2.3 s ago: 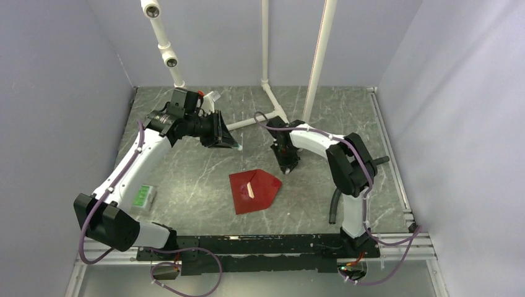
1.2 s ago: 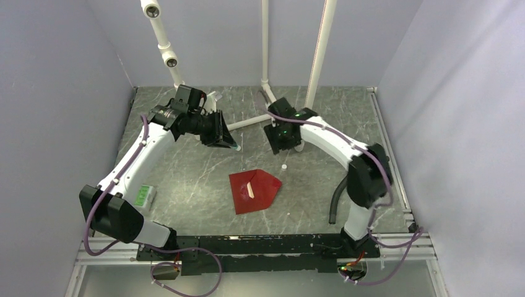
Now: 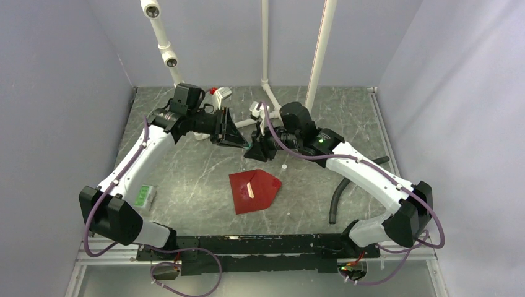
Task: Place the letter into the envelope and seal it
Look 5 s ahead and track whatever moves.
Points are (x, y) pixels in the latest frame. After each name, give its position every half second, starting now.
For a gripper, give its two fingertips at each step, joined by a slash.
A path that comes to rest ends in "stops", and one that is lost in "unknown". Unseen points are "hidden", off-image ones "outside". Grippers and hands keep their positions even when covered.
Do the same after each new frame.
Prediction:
green and white glue stick: (244, 146) hidden hidden hidden (238, 144) (238, 144) (241, 143) (244, 143) (244, 150) (240, 154) (236, 137)
robot's left gripper: (246, 145)/(248, 144) (244, 134)/(246, 133) (244, 126)/(246, 125) (241, 133)/(244, 133) (245, 143)/(247, 145) (245, 142)/(246, 145) (243, 140)/(247, 144) (246, 142)/(247, 143) (247, 150)/(248, 151) (245, 156)/(245, 157) (237, 137)/(239, 138)
robot's right gripper: (244, 155)/(246, 151) (237, 146)/(240, 144) (230, 140)/(233, 141) (250, 141)/(263, 136) (241, 127)/(249, 126) (235, 132)/(241, 131) (241, 129)/(242, 129) (243, 129)/(245, 129) (245, 141)/(249, 136) (244, 143)/(244, 143) (236, 122)/(244, 125)

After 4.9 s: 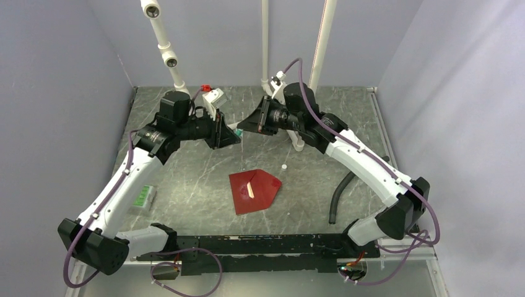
green and white glue stick: (236, 135) (237, 145) (239, 150) (237, 146) (235, 141) (238, 159) (237, 160) (232, 146) (232, 145) (236, 162) (236, 164)
robot's left gripper: (238, 138)/(240, 139) (240, 146)/(241, 148) (243, 151)/(243, 153) (242, 147)/(242, 150) (237, 139)/(238, 141) (240, 161)/(240, 163) (241, 162)/(241, 164) (234, 145)/(235, 148) (238, 148)/(239, 150) (240, 165)/(240, 167) (239, 167)/(238, 169)
robot's right gripper: (241, 125)/(242, 126) (243, 137)/(248, 129) (242, 138)/(243, 135) (238, 140)/(239, 138) (231, 118)/(239, 122) (242, 146)/(243, 138) (243, 155)/(243, 149) (235, 136)/(236, 136) (222, 134)/(232, 132) (238, 167)/(235, 154) (240, 168)/(239, 160)

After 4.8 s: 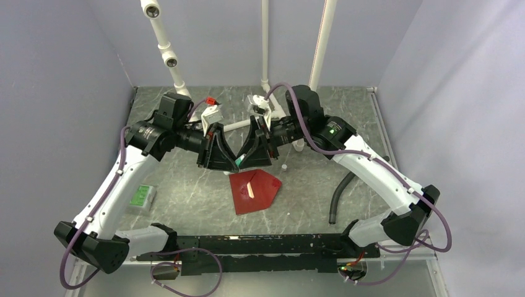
green and white glue stick: (235, 164) (236, 165) (235, 163) (228, 142) (234, 151) (235, 157) (233, 155) (230, 138) (232, 155) (233, 153) (235, 148)
robot's left gripper: (239, 166)/(239, 169) (238, 167)/(238, 170) (238, 166)/(238, 168) (229, 140)/(231, 143) (236, 152)/(237, 155) (239, 160)/(239, 162) (238, 159)/(238, 162) (232, 139)/(233, 141) (235, 158)/(236, 160) (237, 154)/(237, 157) (234, 148)/(239, 161)
robot's right gripper: (239, 167)/(237, 159) (244, 165)/(242, 155) (242, 159)/(241, 156) (231, 131)/(234, 131) (239, 139)/(248, 130) (243, 155)/(243, 147) (239, 152)/(239, 149) (234, 129)/(236, 129) (237, 150)/(241, 139) (234, 147)/(235, 143) (242, 136)/(243, 135)

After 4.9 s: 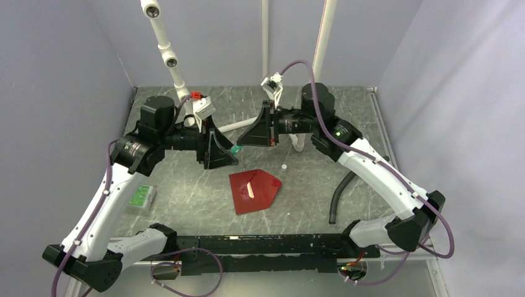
green and white glue stick: (234, 150) (240, 141) (245, 130) (245, 130) (246, 127) (250, 121) (254, 115) (253, 117) (248, 122) (246, 127) (247, 138)
robot's left gripper: (234, 147)/(238, 160) (238, 144)/(245, 151) (240, 135)/(243, 135) (242, 125)/(241, 124) (243, 127)/(243, 127) (243, 127)/(243, 127) (248, 121)/(248, 121) (248, 122)/(248, 122) (246, 125)/(246, 125) stops
robot's right gripper: (238, 140)/(239, 139) (246, 131)/(246, 130) (253, 121)/(253, 120) (253, 120)/(253, 120) (253, 116)/(253, 116) (252, 118)/(253, 117) (248, 122)/(248, 121) (245, 123)/(245, 123) stops

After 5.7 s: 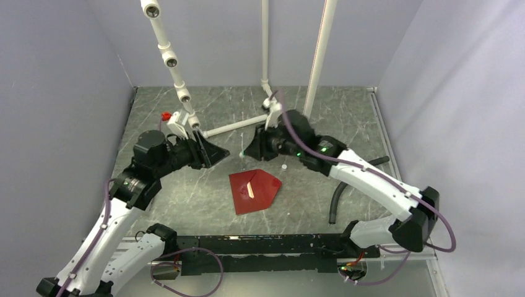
robot's left gripper: (219, 151)/(228, 150) (232, 176)/(233, 176) (237, 179)/(237, 179) stops
robot's right gripper: (246, 151)/(250, 150) (247, 186)/(251, 184) (244, 191)/(248, 189) (242, 189)/(246, 187) (240, 184)/(244, 183) (244, 193)/(248, 191) (240, 183)/(244, 181) (241, 190)/(245, 187) (244, 191)/(248, 188) (242, 181)/(246, 179) (242, 189)/(246, 187)

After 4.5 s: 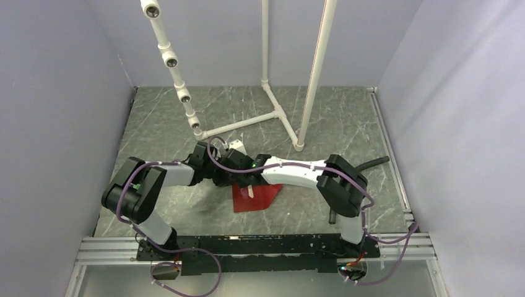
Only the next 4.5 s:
green and white glue stick: hidden hidden hidden hidden hidden (295, 176) (293, 175) (289, 173) (289, 168) (289, 168)
robot's left gripper: (240, 182)/(240, 182) (240, 182)/(240, 182) (240, 182)/(240, 182) (240, 182)/(240, 182) (238, 182)/(240, 181) (233, 177)/(240, 174) (221, 182)/(234, 176) (223, 184)/(235, 179) (223, 186)/(235, 180) (234, 187)/(236, 186)
robot's right gripper: (242, 181)/(246, 179) (242, 190)/(246, 188) (246, 192)/(250, 190) (247, 181)/(251, 179) (267, 170)/(271, 169) (292, 178)/(296, 179) (291, 172)/(293, 174) (287, 172)/(290, 175) (292, 170)/(299, 177) (288, 195)/(288, 195)

